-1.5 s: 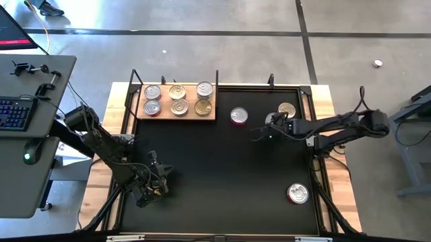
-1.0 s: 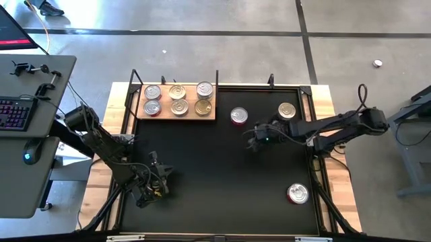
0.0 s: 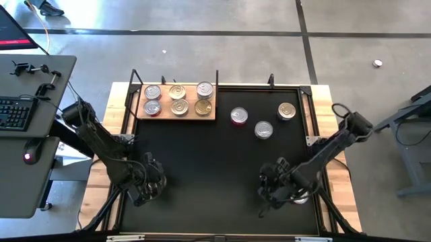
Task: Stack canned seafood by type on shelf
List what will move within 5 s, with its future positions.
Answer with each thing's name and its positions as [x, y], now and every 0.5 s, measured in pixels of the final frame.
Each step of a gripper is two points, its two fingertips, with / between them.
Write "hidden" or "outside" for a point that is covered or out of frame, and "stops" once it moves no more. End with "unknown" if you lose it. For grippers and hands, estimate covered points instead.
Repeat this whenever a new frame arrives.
gold-lidded can: hidden hidden [156, 181] [168, 184] [174, 187] [174, 187] [175, 186] [177, 182] [176, 180] [181, 171] [173, 135]
left gripper: [152, 170]/[164, 184] [151, 171]/[162, 186] [151, 173]/[161, 188] [162, 175]/[172, 193] [168, 177]/[177, 196] [168, 178]/[178, 196] [168, 178]/[179, 195] [169, 176]/[182, 191] [168, 174]/[181, 189] [172, 166]/[186, 179] [165, 131]/[181, 142]
right gripper: [259, 188]/[263, 170] [233, 188]/[235, 177] [208, 189]/[208, 184] [205, 189]/[205, 184] [205, 189]/[205, 184] [205, 188]/[205, 182] stops

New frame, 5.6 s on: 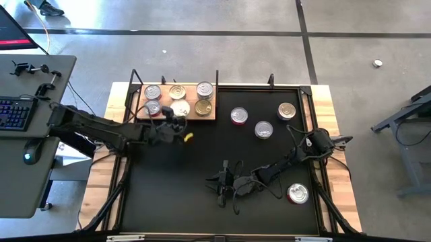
gold-lidded can: [180, 110] [180, 92] [178, 90] stops
left gripper: [171, 108]/[188, 116] [171, 88]/[187, 99] [172, 84]/[183, 99] [171, 85]/[182, 99] [170, 83]/[181, 98] [168, 82]/[183, 100] [164, 91]/[182, 111] [176, 132]/[183, 153] [188, 163]/[190, 185] [191, 168]/[194, 189] [191, 171]/[194, 191]
right gripper: [205, 185]/[205, 179] [205, 185]/[205, 179] [205, 185]/[205, 179] [205, 185]/[205, 179] [205, 185]/[205, 179] [205, 185]/[205, 179] [213, 197]/[212, 190] [248, 205]/[249, 194] [279, 203]/[283, 185] [278, 199]/[282, 181] [254, 191]/[258, 173]

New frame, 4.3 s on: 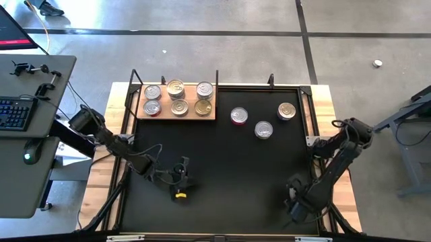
red can with silver lid: hidden hidden hidden [221, 169] [218, 165] [214, 160] [213, 158] [213, 155] [203, 157] [189, 147] [174, 123]
left gripper: [191, 167]/[194, 188] [191, 170]/[194, 190] [190, 173]/[193, 193] [191, 173]/[195, 193] [198, 164]/[204, 184] [205, 154]/[213, 176] [209, 150]/[217, 168] [208, 147]/[218, 164] [196, 150]/[207, 167] [181, 141]/[194, 156] [165, 119]/[180, 131]
right gripper: [288, 202]/[292, 184] [264, 194]/[268, 176] [239, 186]/[243, 168] [220, 179]/[223, 163] [221, 182]/[223, 169] [222, 185]/[222, 175] stops

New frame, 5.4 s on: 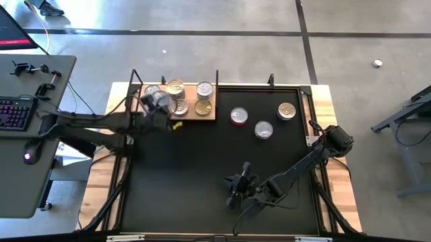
red can with silver lid: [160, 101] [153, 90] hidden hidden hidden [154, 91] stops
silver can: [263, 130] [263, 130] [263, 130] [263, 130] [263, 130] [263, 130] [263, 130] [263, 130] [260, 130] [238, 139] [204, 151]
left gripper: [152, 97]/[167, 109] [147, 85]/[160, 98] [147, 83]/[160, 97] [148, 84]/[160, 97] [147, 83]/[162, 98] [151, 88]/[169, 104] [167, 105]/[180, 122] [186, 118]/[195, 136] [191, 123]/[199, 141] [182, 134]/[186, 153] [182, 142]/[181, 161]
right gripper: [224, 187]/[224, 178] [224, 187]/[224, 178] [224, 187]/[224, 178] [224, 187]/[224, 178] [224, 187]/[224, 178] [240, 178]/[245, 164] [251, 158]/[260, 144] [255, 142]/[267, 128] [254, 137]/[266, 123] [234, 147]/[243, 132] [203, 160]/[206, 143]

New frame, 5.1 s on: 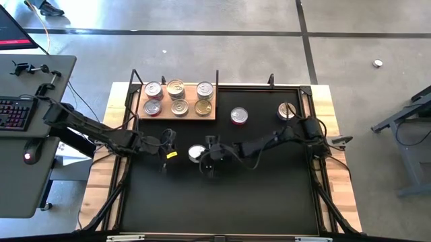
silver can: [197, 153] [195, 153] [195, 153] [194, 153] [194, 153] [195, 153] [195, 149] [198, 128] [197, 109] [202, 106] [203, 106]
left gripper: [182, 143]/[181, 163] [187, 150]/[178, 167] [190, 147]/[184, 165] [192, 145]/[188, 163] [192, 145]/[189, 163] [192, 144]/[189, 163] [192, 144]/[189, 164] [191, 145]/[190, 165] [184, 144]/[184, 163] [172, 138]/[176, 151] [172, 138]/[176, 151]
right gripper: [197, 162]/[199, 145] [195, 161]/[197, 145] [194, 161]/[196, 145] [193, 161]/[196, 145] [193, 161]/[196, 145] [194, 161]/[196, 145] [194, 157]/[197, 141] [196, 137]/[200, 121] [195, 118]/[199, 102] [200, 114]/[204, 98] [201, 114]/[205, 98]

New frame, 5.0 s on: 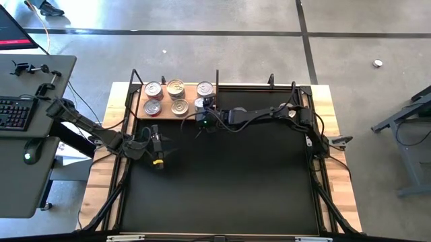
gold-lidded can: [286, 112] [286, 112] [286, 112] [286, 112] [286, 112] [286, 112] hidden hidden [212, 148] [184, 150] [183, 150]
left gripper: [172, 138]/[176, 151] [172, 138]/[176, 151] [172, 138]/[176, 151] [174, 141]/[176, 151] [178, 141]/[178, 150] [179, 141]/[179, 149] [179, 141]/[179, 149] [180, 147]/[179, 156] [180, 150]/[179, 163] [181, 143]/[186, 161] [181, 142]/[187, 159]
right gripper: [201, 114]/[205, 98] [199, 117]/[206, 97] [206, 142]/[209, 122] [234, 132]/[236, 113] [256, 123]/[261, 105] [279, 120]/[284, 102] [281, 120]/[288, 103] [247, 141]/[251, 124] [212, 157]/[214, 139] [186, 159]/[186, 141] [185, 159]/[185, 141]

